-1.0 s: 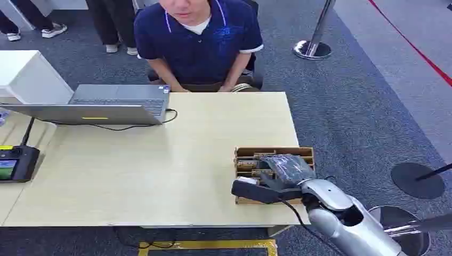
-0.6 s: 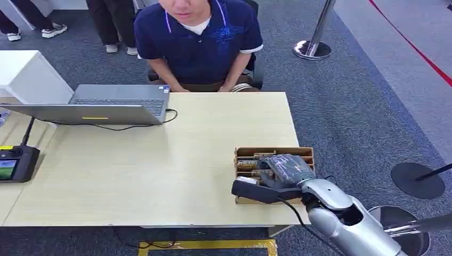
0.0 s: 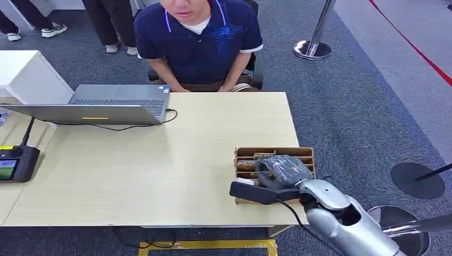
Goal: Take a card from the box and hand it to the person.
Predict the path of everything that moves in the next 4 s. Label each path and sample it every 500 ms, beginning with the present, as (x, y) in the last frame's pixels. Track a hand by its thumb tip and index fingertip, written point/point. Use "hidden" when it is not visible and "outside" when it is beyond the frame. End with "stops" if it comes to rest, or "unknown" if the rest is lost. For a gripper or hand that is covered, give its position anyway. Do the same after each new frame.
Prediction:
yellow-green printed card: (263, 176) (263, 177) (263, 177) (273, 159) (284, 141) (290, 132) (275, 132) (260, 120) (254, 116)
brown divided box: (275, 175) (275, 175) (275, 175) (277, 172) (279, 168) stops
right robot hand: (260, 176)/(257, 170) (258, 176)/(256, 170) (258, 176)/(256, 170) (273, 157)/(272, 151) (288, 139)/(288, 131) (299, 126)/(298, 119) (285, 124)/(286, 118) (273, 114)/(273, 108) (267, 116)/(263, 101)
human hand on the left: outside outside (194, 45)/(206, 50) (213, 75)/(218, 85) (232, 106)/(230, 120) (252, 121)/(248, 139) (260, 126)/(259, 143) (257, 125)/(254, 132) (251, 124)/(249, 129)

